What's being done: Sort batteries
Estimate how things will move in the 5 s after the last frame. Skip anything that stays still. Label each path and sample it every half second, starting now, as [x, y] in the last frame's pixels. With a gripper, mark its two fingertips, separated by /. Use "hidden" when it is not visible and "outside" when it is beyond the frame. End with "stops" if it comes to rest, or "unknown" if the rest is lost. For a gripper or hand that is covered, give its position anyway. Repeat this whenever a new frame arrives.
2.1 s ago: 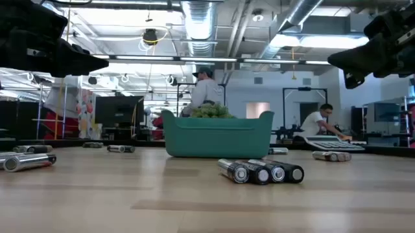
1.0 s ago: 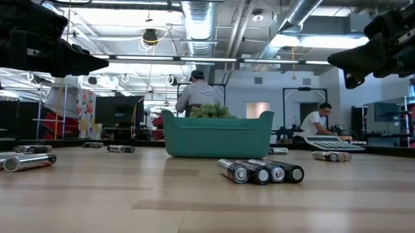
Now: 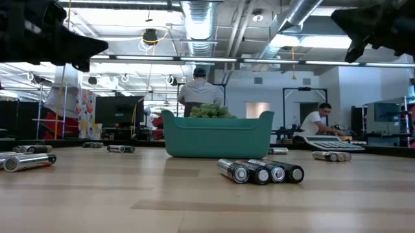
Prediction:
copper and black battery: [341, 156] [341, 156] [341, 156] [341, 156] [341, 156] [341, 156] [344, 156] [347, 156] [346, 155] [341, 142] [306, 94]
robot's left gripper: [107, 50]/[107, 49] [109, 42]/[109, 42] [114, 50]/[114, 49] [122, 79]/[121, 74] [128, 69]/[127, 65] stops
robot's right gripper: [333, 15]/[331, 18] [311, 39]/[311, 41] [293, 68]/[294, 70] [281, 59]/[280, 63] [314, 103]/[315, 105] [332, 130]/[337, 131] [331, 147]/[336, 147] [334, 161]/[340, 159] [336, 162]/[337, 161] [329, 145]/[329, 145] [295, 91]/[296, 92]

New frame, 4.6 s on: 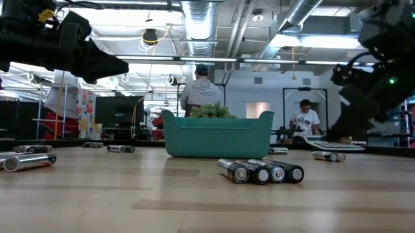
copper and black battery: [339, 139] [298, 82] [262, 51] [243, 42] hidden hidden hidden hidden hidden hidden hidden
robot's left gripper: [128, 69]/[128, 66] [128, 69]/[128, 66] [129, 69]/[128, 66] [129, 68]/[128, 65] [129, 68]/[128, 65] [128, 72]/[128, 68] [126, 82]/[125, 79] [125, 99]/[124, 98] [114, 122]/[114, 123] [109, 139]/[108, 144] [112, 143]/[110, 147]
robot's right gripper: [324, 138]/[326, 138] [286, 78]/[286, 79] [243, 46]/[244, 48] [232, 32]/[234, 40] [231, 32]/[234, 41] [237, 31]/[239, 39] [249, 50]/[250, 56] [267, 47]/[267, 52] [268, 48]/[267, 52] stops

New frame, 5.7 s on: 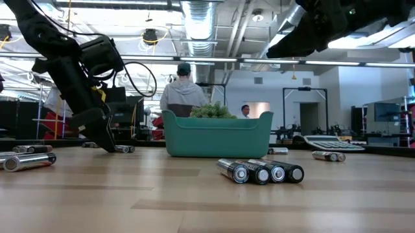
silver and black battery with red mark: [119, 149] [124, 149] [132, 151] [135, 159] [108, 170] [36, 190] hidden hidden hidden hidden hidden
black battery: [126, 149] [131, 149] [138, 149] [147, 148] [156, 148] [163, 148] [169, 148] hidden hidden hidden hidden
robot's left gripper: [111, 151]/[110, 154] [108, 154]/[107, 155] [107, 155]/[107, 155] [108, 155]/[108, 155] [124, 131]/[114, 127] [92, 108]/[45, 98] outside outside outside outside outside
robot's right gripper: [268, 53]/[267, 56] [268, 53]/[268, 57] [268, 53]/[268, 57] [268, 53]/[268, 57] [268, 53]/[268, 57] [269, 53]/[268, 56] [277, 40]/[273, 47] [293, 17]/[286, 28] [301, 10]/[292, 21] stops

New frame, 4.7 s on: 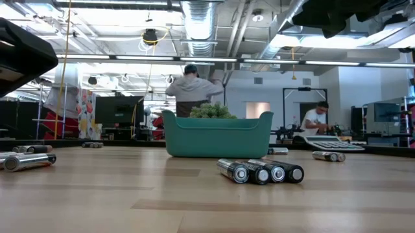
silver and black battery with red mark: hidden hidden hidden hidden hidden [122, 177] [157, 157] [178, 106] [187, 61] hidden hidden
robot's left gripper: outside outside outside outside [80, 200]/[66, 210] [132, 187]/[124, 194] [166, 152]/[162, 156] [190, 107]/[187, 109] [179, 49]/[177, 49] [72, 14]/[63, 9] outside
robot's right gripper: [301, 10]/[292, 22] [301, 11]/[292, 23] [301, 11]/[292, 23] [301, 11]/[292, 23] [301, 11]/[292, 23] [301, 12]/[293, 23] [301, 13]/[293, 24] [301, 14]/[293, 25] [302, 17]/[294, 28] [288, 29]/[283, 37] [272, 37]/[272, 43]

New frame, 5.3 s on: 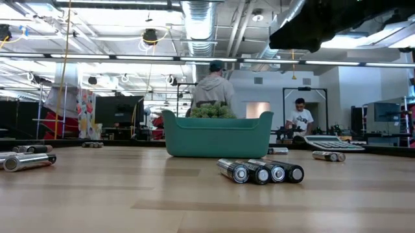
robot's left gripper: outside outside outside [3, 69]/outside [101, 83]/[94, 82] [144, 79]/[146, 78] [159, 79]/[162, 78] stops
robot's right gripper: [269, 41]/[270, 47] [268, 43]/[269, 49] [267, 45]/[268, 50] [265, 54]/[268, 57] [268, 65]/[270, 67] [282, 75]/[281, 77] [312, 106]/[309, 108] [320, 143]/[322, 141] [325, 149]/[330, 147] [322, 149]/[327, 148] [322, 149]/[328, 148]

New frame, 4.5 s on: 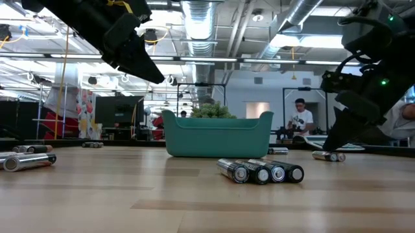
copper and black battery: [334, 157] [334, 157] [334, 157] [338, 157] [341, 157] [341, 157] [342, 153] [331, 145] [306, 120] [282, 81] [274, 30]
silver and black battery: [325, 156] [325, 156] [325, 156] [320, 156] [313, 156] [308, 156] [305, 156] stops
robot's right gripper: [322, 149]/[327, 148] [322, 149]/[328, 148] [323, 147]/[329, 147] [323, 153]/[329, 153] [327, 159]/[332, 157] [329, 166]/[331, 165] [327, 155]/[328, 155] [318, 147]/[319, 146] [292, 120]/[292, 119] [269, 82]/[269, 83] [259, 12]/[257, 15]

